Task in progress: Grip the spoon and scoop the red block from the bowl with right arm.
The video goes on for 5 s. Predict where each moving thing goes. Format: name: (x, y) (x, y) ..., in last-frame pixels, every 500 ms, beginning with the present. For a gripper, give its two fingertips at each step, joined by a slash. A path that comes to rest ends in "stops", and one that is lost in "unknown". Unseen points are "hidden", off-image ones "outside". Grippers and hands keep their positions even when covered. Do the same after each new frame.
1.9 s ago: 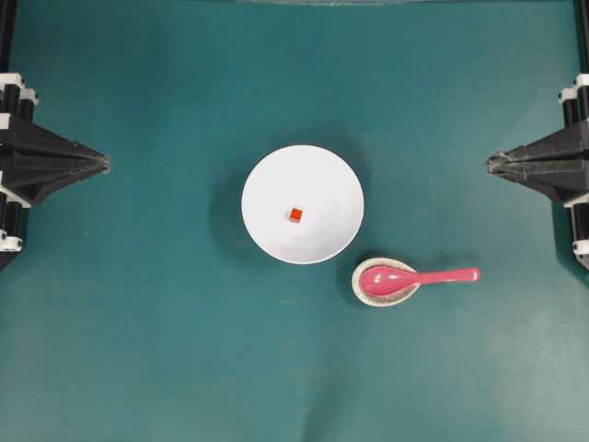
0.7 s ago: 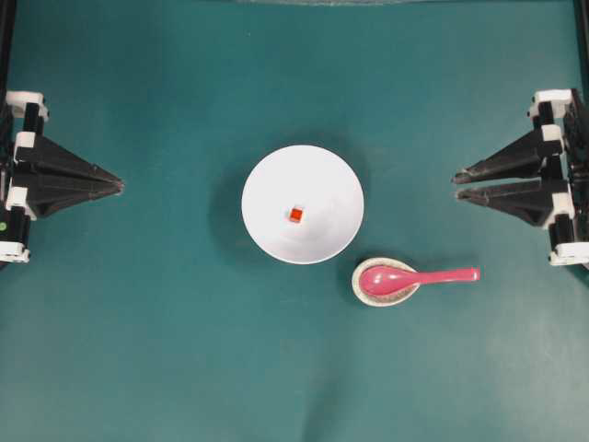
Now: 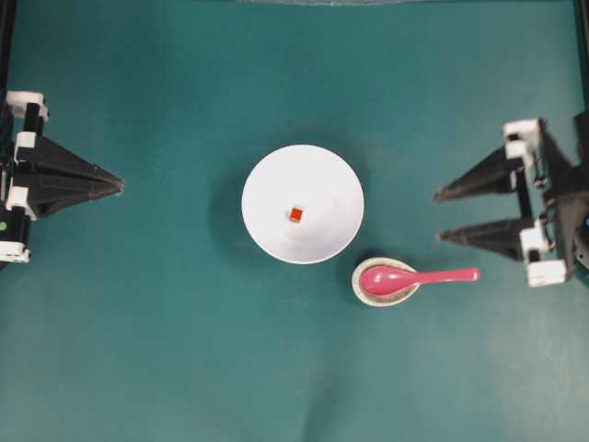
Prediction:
robot's left gripper: (127, 183)/(126, 192) (128, 185)/(127, 193) (142, 190)/(141, 198) (139, 180)/(139, 189) stops
robot's right gripper: (445, 248)/(438, 185) (443, 303)/(432, 248) (437, 305)/(431, 253) (440, 302)/(435, 251) (443, 300)/(437, 249) (446, 296)/(440, 248) (445, 291)/(441, 251) stops

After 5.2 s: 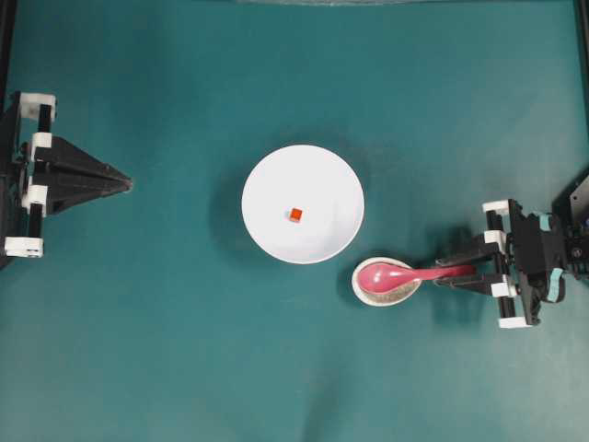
robot's right gripper: (442, 288)/(439, 254) (442, 288)/(438, 255) (435, 292)/(432, 259) (443, 296)/(439, 264) (442, 292)/(438, 250) (439, 293)/(434, 248) (442, 282)/(438, 237) (436, 290)/(431, 245) (444, 296)/(438, 252) (450, 293)/(445, 250) (452, 295)/(446, 252)

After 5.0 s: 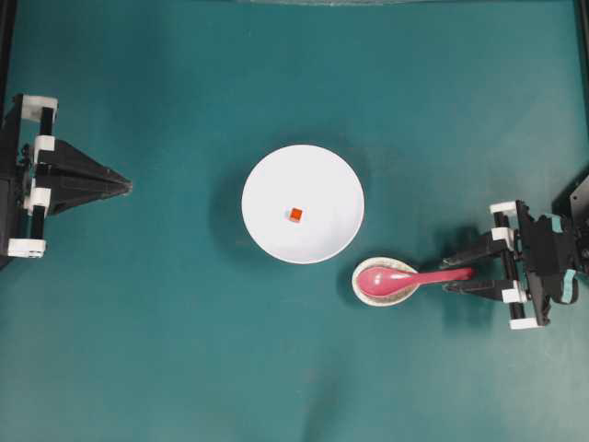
pink spoon: (409, 279) (409, 279) (409, 279) (409, 279) (409, 279) (408, 280) (386, 275) (364, 271) (336, 248) (326, 222) (327, 208)
robot's right gripper: (452, 295)/(446, 252) (451, 295)/(446, 254) (452, 294)/(446, 254) (451, 294)/(445, 254) (451, 293)/(445, 255) (450, 290)/(446, 258) (445, 293)/(440, 260) (422, 284)/(419, 250) (382, 264)/(381, 228) (361, 222)/(360, 184) (373, 213)/(370, 175)

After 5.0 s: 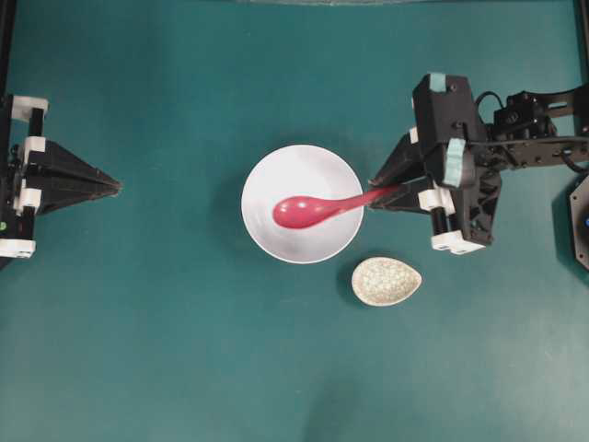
pink spoon: (327, 207) (353, 213) (345, 195) (338, 190) (335, 195) (333, 201) (330, 207) (322, 208) (306, 203) (293, 199) (286, 197)
small red block: hidden (295, 215) (295, 215) (295, 215) (295, 215) (295, 215) (295, 215) (288, 212) (270, 204) (258, 199) (258, 198)
robot's right gripper: (374, 214)/(371, 176) (396, 218)/(391, 180) (391, 200)/(390, 163) (376, 194)/(377, 158) (372, 195)/(372, 160) (370, 200)/(370, 166) (364, 206)/(364, 173) (353, 209)/(353, 177) (340, 205)/(341, 173) (326, 201)/(328, 168) (320, 199)/(322, 166)

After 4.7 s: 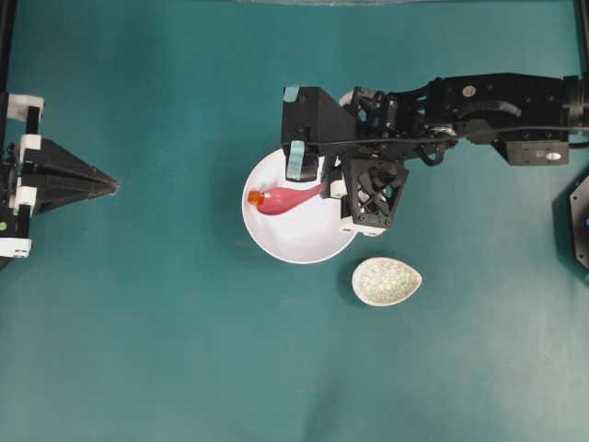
pink spoon: (289, 198) (284, 197) (293, 195) (309, 192) (317, 194) (321, 195) (321, 194) (323, 192) (325, 188) (327, 185) (329, 184)
small red block: (256, 197) (259, 198) (266, 196) (280, 192) (289, 193) (292, 192) (293, 191) (294, 188) (295, 185) stops
robot's right gripper: (323, 200)/(325, 167) (320, 199)/(322, 166) (327, 200)/(329, 167) (348, 198)/(350, 165) (359, 203)/(361, 169) (358, 206)/(363, 174) (360, 207)/(366, 176) (366, 199)/(370, 166) (370, 198)/(374, 164) (373, 199)/(376, 164) (376, 196)/(377, 160)

